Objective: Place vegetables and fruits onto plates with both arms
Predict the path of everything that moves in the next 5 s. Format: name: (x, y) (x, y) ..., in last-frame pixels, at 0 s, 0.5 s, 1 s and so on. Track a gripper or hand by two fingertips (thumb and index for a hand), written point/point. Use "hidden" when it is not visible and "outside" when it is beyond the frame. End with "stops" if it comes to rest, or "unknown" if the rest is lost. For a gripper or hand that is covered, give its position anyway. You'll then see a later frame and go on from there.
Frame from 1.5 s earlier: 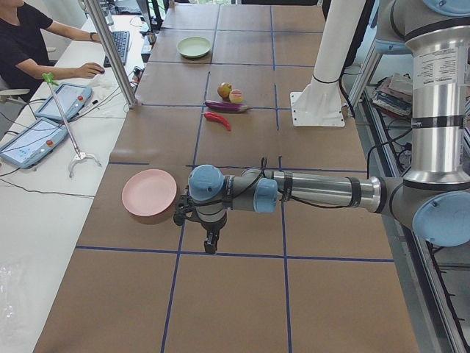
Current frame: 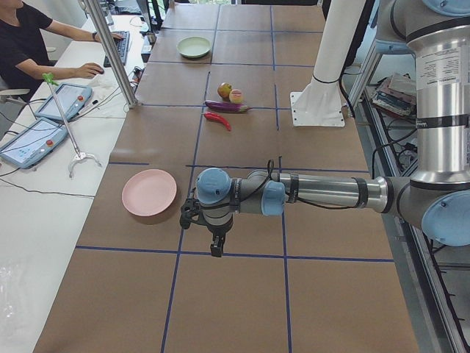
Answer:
robot's left gripper: (220, 252)/(225, 226) (220, 252)/(225, 227) (220, 252)/(225, 226) (218, 248)/(224, 223) (217, 246)/(223, 221) (214, 243)/(221, 218) (212, 241)/(220, 217) stops
robot's right gripper: (248, 6)/(245, 0) (248, 6)/(245, 1) (248, 6)/(245, 1) (246, 8)/(243, 3) (237, 20)/(235, 16) (228, 39)/(228, 33) (228, 58)/(230, 52) (230, 71)/(234, 65) (223, 82)/(229, 75) (220, 91)/(226, 83) (221, 95)/(227, 86)

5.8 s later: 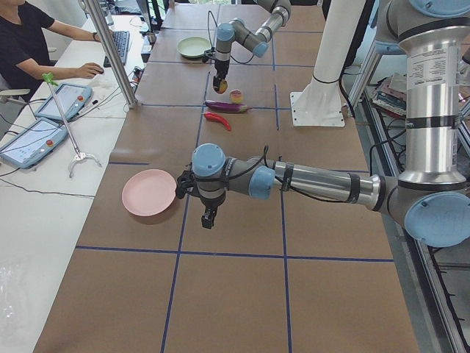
red-yellow pomegranate: (220, 86) (211, 70) (202, 54) (194, 40) (195, 41) (197, 41) (200, 42) stops
purple eggplant: (227, 107) (227, 107) (227, 107) (227, 107) (227, 107) (227, 107) (227, 107) (227, 107) (226, 106) (210, 103) (188, 108)
hand on the right: (109, 40)/(115, 36) (109, 40)/(115, 36) (109, 40)/(115, 36) (109, 40)/(115, 36) (110, 40)/(117, 37) (111, 40)/(118, 37) (111, 40)/(118, 37) (112, 41)/(120, 37) (115, 41)/(124, 38) stops
robot's left gripper: (211, 222)/(218, 200) (207, 184)/(214, 164) (209, 151)/(215, 133) (214, 124)/(219, 108) (215, 112)/(219, 99) (215, 108)/(218, 95) (220, 107)/(222, 96) (222, 110)/(224, 100) (222, 110)/(223, 105) (206, 99)/(206, 95) (184, 111)/(184, 107)
robot's right gripper: (217, 91)/(222, 84) (203, 71)/(208, 65) (196, 51)/(199, 44) (193, 46)/(195, 39) (194, 47)/(196, 41) (196, 47)/(197, 39) (195, 43)/(196, 36) (194, 40)/(196, 34) (198, 46)/(202, 42) (212, 65)/(217, 60) (226, 81)/(231, 76)

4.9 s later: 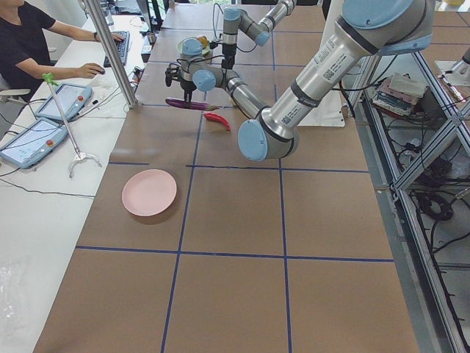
yellow-pink peach: (236, 97) (236, 97) (236, 97) (236, 97) (236, 97) (236, 97) (235, 97) (234, 96) (219, 80) (205, 63) (194, 51)
purple eggplant: (191, 105) (170, 133) (156, 162) (154, 178) (153, 186) (153, 194) stops
robot's left gripper: (186, 109)/(187, 104) (164, 133)/(164, 129) (150, 166)/(151, 161) (149, 193)/(150, 187) (142, 197)/(144, 184) (143, 189)/(144, 171) (146, 184)/(146, 165) (155, 170)/(152, 152) (177, 145)/(175, 129) (188, 126)/(191, 111) (200, 117)/(204, 103)
robot's right gripper: (225, 80)/(230, 75) (230, 86)/(236, 81) (232, 89)/(238, 82) (231, 90)/(238, 83) (231, 96)/(237, 88) (230, 99)/(236, 90) (230, 104)/(236, 95) (230, 104)/(236, 96) (215, 87)/(221, 80) (198, 64)/(203, 57) (190, 55)/(194, 48)

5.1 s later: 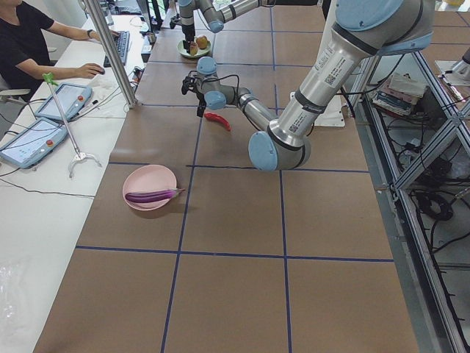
red chili pepper: (218, 120) (218, 120) (218, 120) (218, 120) (218, 120) (216, 120) (203, 130) (179, 148) (159, 165) (158, 171) (157, 178)
robot's left gripper: (201, 117)/(205, 103) (203, 114)/(209, 101) (215, 118)/(223, 107) (216, 120)/(224, 110) (213, 123)/(220, 114) (215, 124)/(219, 120) (201, 122)/(203, 119) (171, 143)/(172, 139) (157, 172)/(157, 168) (157, 179)/(157, 175) (153, 185)/(154, 174)
robot's right gripper: (189, 54)/(193, 47) (188, 51)/(191, 43) (185, 48)/(189, 39) (185, 37)/(189, 32) (187, 34)/(192, 29) (189, 34)/(193, 29) (191, 31)/(196, 27) (200, 28)/(204, 23) (203, 26)/(207, 22) stops

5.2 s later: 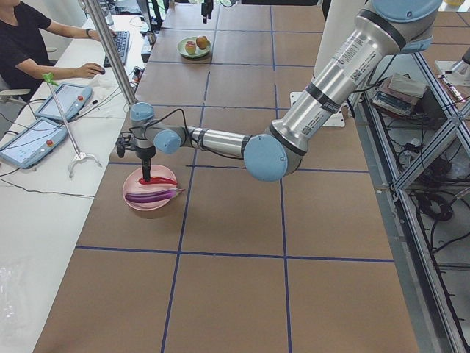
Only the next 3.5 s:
robot's left gripper: (147, 181)/(148, 165) (146, 181)/(149, 162) (147, 213)/(156, 191) (172, 232)/(180, 207) (208, 239)/(213, 213) (217, 243)/(221, 217) stops
robot's right gripper: (206, 25)/(210, 21) (209, 18)/(212, 13) (215, 8)/(216, 2) (223, 2)/outside (229, 1)/outside (233, 3)/outside stops

